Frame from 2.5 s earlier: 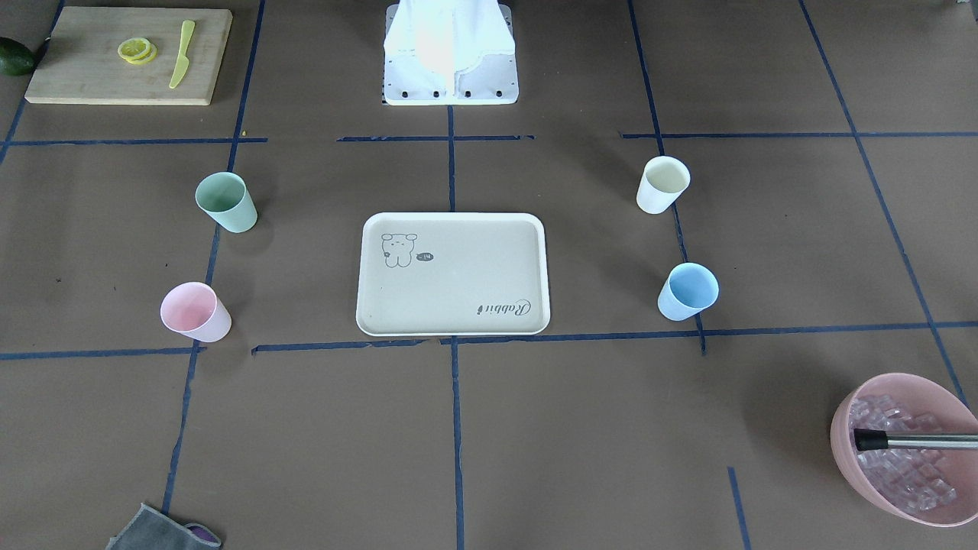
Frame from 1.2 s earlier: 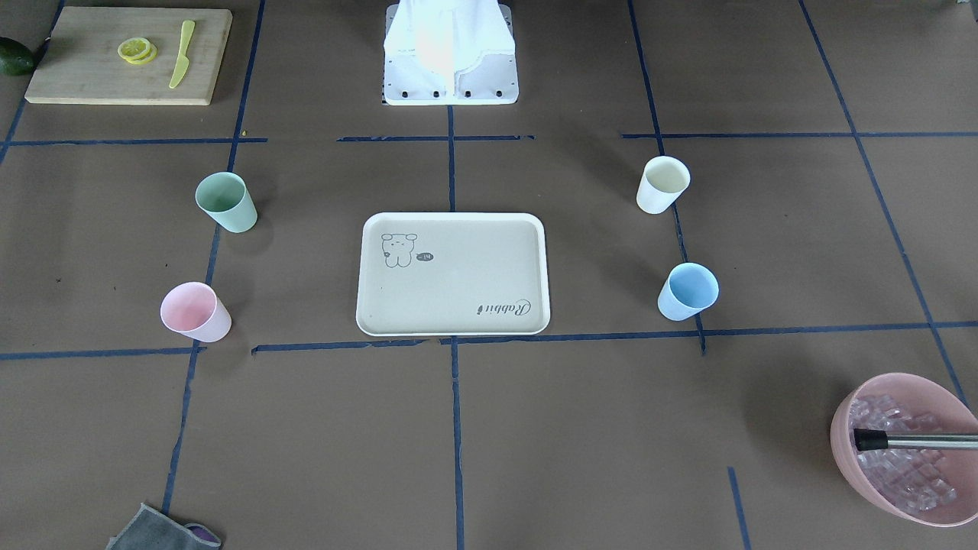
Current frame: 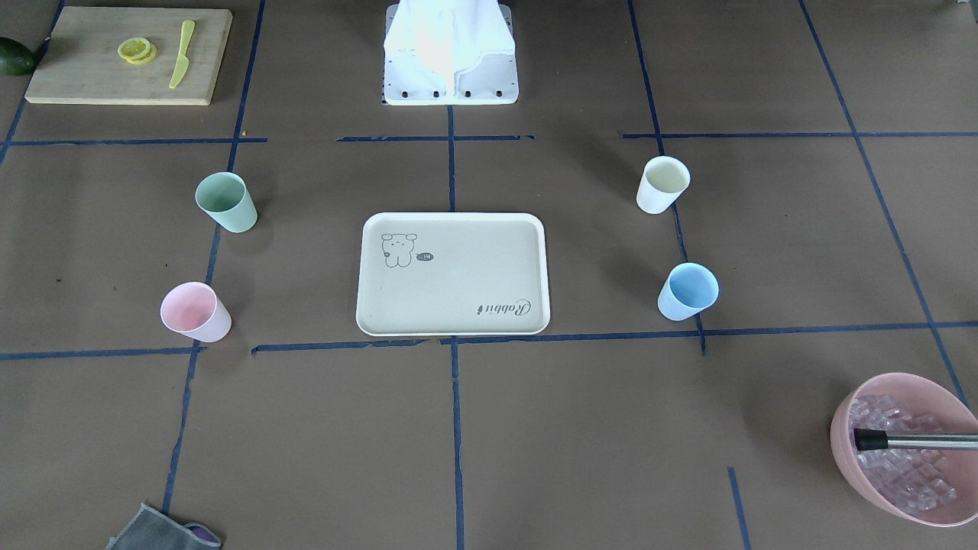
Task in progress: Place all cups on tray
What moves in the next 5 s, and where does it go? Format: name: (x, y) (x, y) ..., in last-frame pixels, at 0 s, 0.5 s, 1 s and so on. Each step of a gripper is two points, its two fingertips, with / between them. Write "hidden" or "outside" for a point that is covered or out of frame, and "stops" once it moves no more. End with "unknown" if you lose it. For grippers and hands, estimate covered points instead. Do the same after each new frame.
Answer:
blue cup: (688, 292) (688, 292) (688, 292) (688, 292) (688, 292) (688, 292) (688, 296) (689, 301) (654, 302) (583, 297) (524, 294)
robot's left gripper: outside outside (929, 261)/(873, 267) (817, 279)/(764, 291) (760, 283)/(711, 294) (737, 284)/(707, 290) (719, 280)/(693, 285) (711, 285)/(710, 286) (682, 298)/(681, 298) (571, 282)/(570, 282) (545, 277)/(539, 280)

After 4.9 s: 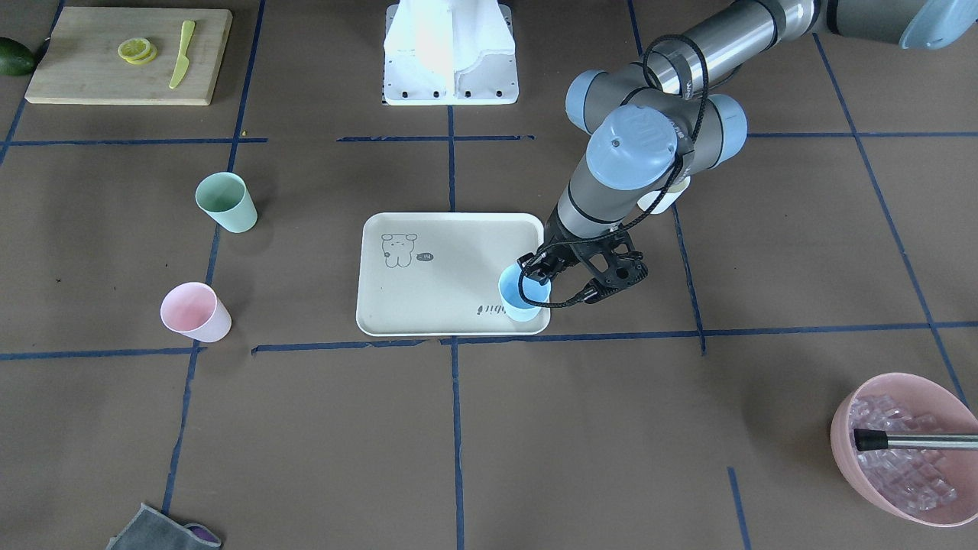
green cup: (226, 202) (226, 202) (226, 202) (226, 202) (226, 202) (229, 201) (233, 201) (237, 200) (278, 208) (329, 219) (380, 230)
robot's left gripper: (544, 278)/(541, 279) (558, 271)/(532, 283) (649, 263)/(596, 281) (711, 267)/(655, 278) stops
robot's right gripper: outside outside (12, 223)/outside (130, 192)/(65, 195) (196, 191)/(137, 193) (211, 189)/(158, 192) (216, 196)/(175, 198) (214, 201)/(211, 201) (241, 199)/(239, 199) (322, 222)/(320, 222) (364, 229)/(363, 229)

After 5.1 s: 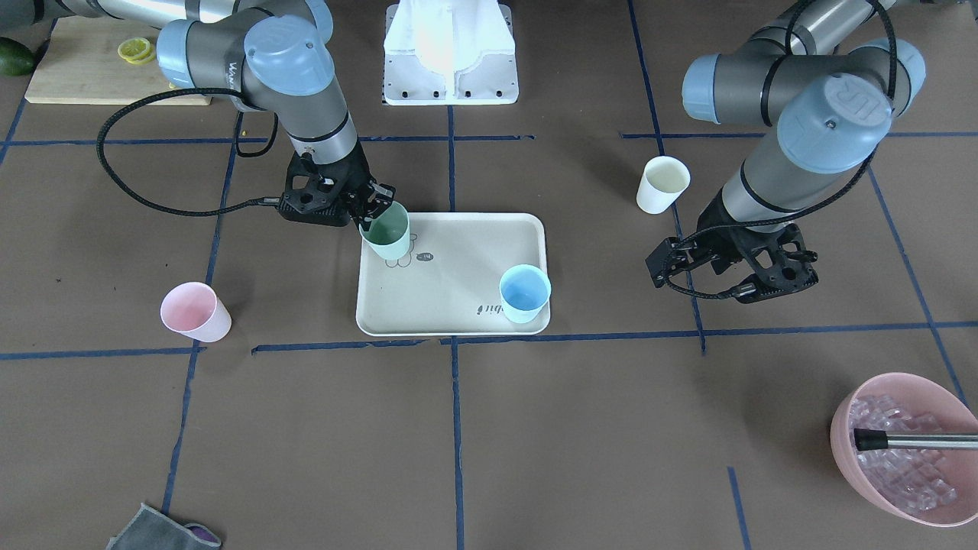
cream cup: (662, 185) (662, 185) (662, 185) (662, 185) (662, 185) (662, 185) (662, 185) (662, 185) (651, 186) (628, 189) (600, 196)
robot's left gripper: (712, 269)/(657, 281) (712, 270)/(657, 281) (713, 270)/(658, 281) (731, 246)/(677, 257) (760, 189)/(709, 198) (710, 170)/(664, 179) (702, 167)/(657, 177) (704, 166)/(662, 176) (683, 175)/(674, 177) (670, 171)/(669, 171) (619, 186)/(617, 186)
robot's right gripper: (364, 228)/(363, 228) (376, 230)/(353, 227) (369, 232)/(313, 226) (274, 257)/(209, 258) (184, 265)/(113, 273) stops

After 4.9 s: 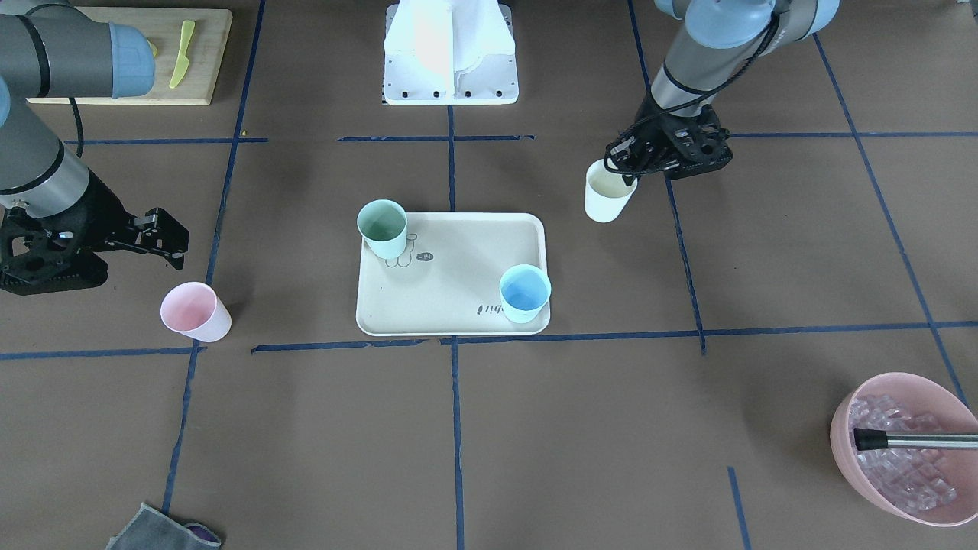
cream cup: (610, 191) (558, 221) (540, 235) (528, 246) stops
pink cup: (196, 312) (196, 312) (196, 312) (196, 312) (196, 312) (196, 312) (198, 312) (208, 313) (226, 312) (299, 294) (374, 276)
robot's left gripper: (631, 181)/(630, 181) (575, 212)/(573, 212) (546, 232)/(545, 232) (551, 233)/(529, 241) (599, 214)/(548, 231) (633, 217)/(579, 234) stops
robot's right gripper: (178, 264)/(107, 272) (178, 265)/(106, 272) (178, 264)/(107, 272) (178, 265)/(106, 272) (174, 276)/(104, 284) (180, 309)/(114, 320) (189, 307)/(129, 317) (183, 315)/(163, 319) (201, 317)/(199, 317) (307, 294)/(305, 293) (363, 272)/(360, 271)

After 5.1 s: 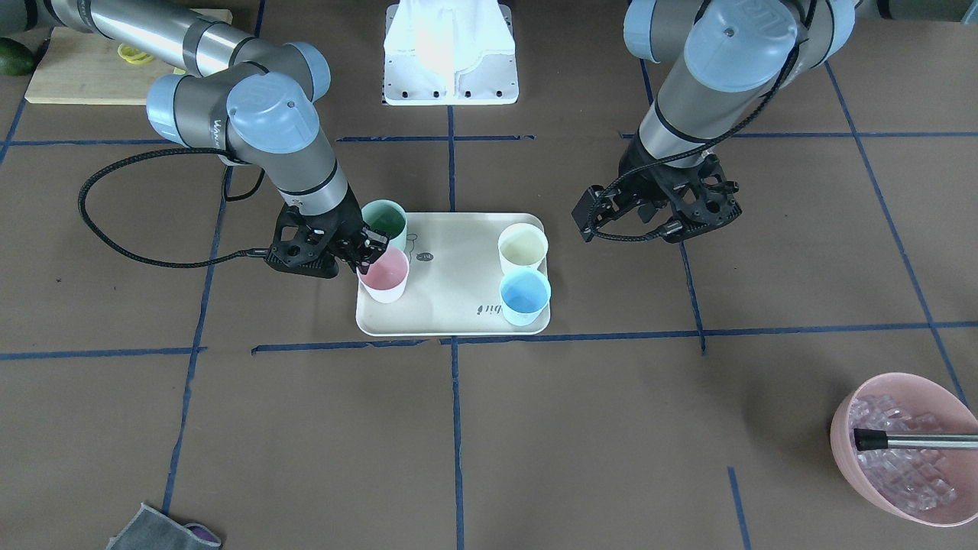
robot's left gripper: (640, 219)/(586, 236) (640, 218)/(586, 235) (665, 220)/(611, 235) (802, 235)/(743, 240) (970, 223)/(906, 217) outside stops
robot's right gripper: (363, 271)/(359, 271) (370, 277)/(329, 271) (308, 296)/(249, 292) (137, 297)/(70, 305) outside outside outside outside stops

